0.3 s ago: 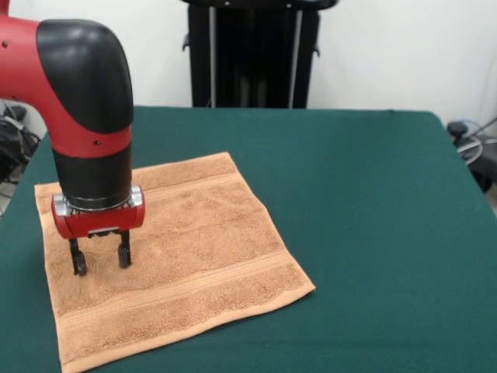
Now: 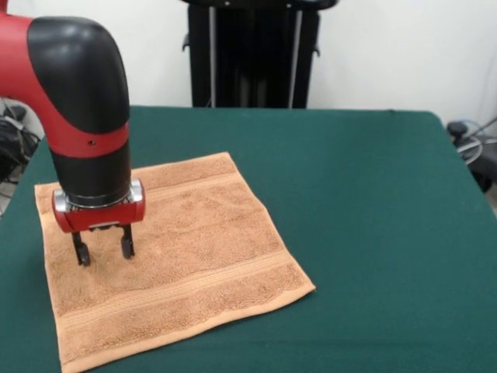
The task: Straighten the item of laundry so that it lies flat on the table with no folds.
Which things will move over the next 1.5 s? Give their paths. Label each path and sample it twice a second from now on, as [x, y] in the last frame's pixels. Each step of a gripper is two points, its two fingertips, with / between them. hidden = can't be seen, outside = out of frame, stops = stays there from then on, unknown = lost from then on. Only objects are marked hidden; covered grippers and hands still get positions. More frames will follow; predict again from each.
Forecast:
gripper: [125, 253]/[93, 260] [129, 206]/[97, 213] [107, 172]/[70, 178] [98, 162]/[60, 167]

